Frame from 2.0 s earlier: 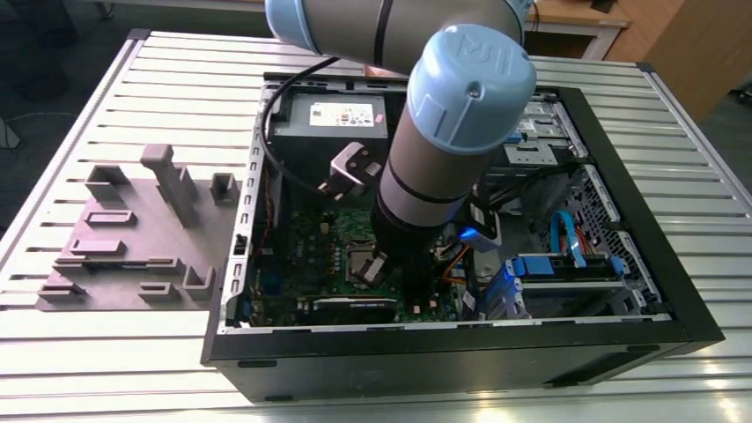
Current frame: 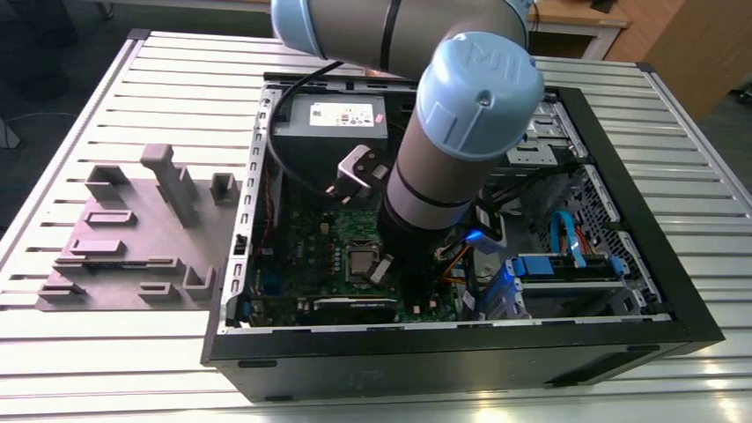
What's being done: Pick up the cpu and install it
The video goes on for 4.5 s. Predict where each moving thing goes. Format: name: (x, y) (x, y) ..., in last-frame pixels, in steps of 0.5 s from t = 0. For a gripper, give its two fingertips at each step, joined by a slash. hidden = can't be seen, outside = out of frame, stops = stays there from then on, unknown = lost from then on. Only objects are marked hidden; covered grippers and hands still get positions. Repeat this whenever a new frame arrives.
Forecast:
gripper: (393, 279)/(393, 279) (392, 276)/(392, 277) (393, 274)/(393, 274) (394, 270)/(394, 270) (395, 264)/(395, 264) (396, 258)/(396, 258) (392, 258)/(392, 258) (383, 256)/(383, 256) (377, 253)/(377, 253) (375, 249)/(375, 249)

